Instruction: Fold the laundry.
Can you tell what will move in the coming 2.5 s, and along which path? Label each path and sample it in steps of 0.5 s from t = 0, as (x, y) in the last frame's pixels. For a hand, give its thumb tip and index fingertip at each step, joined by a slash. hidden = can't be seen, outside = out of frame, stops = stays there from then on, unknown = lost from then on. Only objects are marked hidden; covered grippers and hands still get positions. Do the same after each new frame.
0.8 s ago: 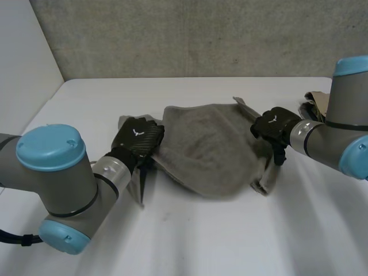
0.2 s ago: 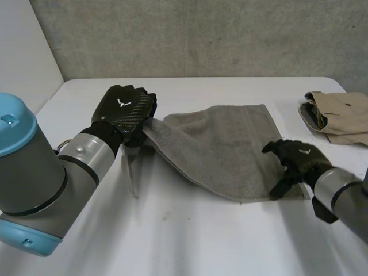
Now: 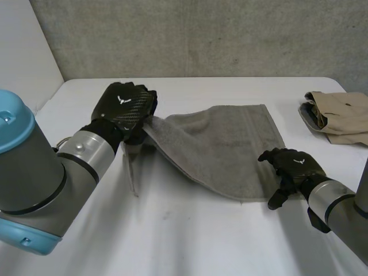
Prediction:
gray towel: (212, 152) (210, 145) (188, 148) (198, 176) (199, 84) (189, 77)
left robot hand: (144, 128)/(151, 115) (156, 111)/(165, 97) (133, 113)/(142, 101) (128, 155)/(137, 144) outside (127, 129)/(132, 115)
right robot hand: (271, 206)/(259, 160) (215, 201)/(214, 152) (273, 168)/(269, 145) (306, 174)/(294, 163) outside (258, 128)/(247, 111)

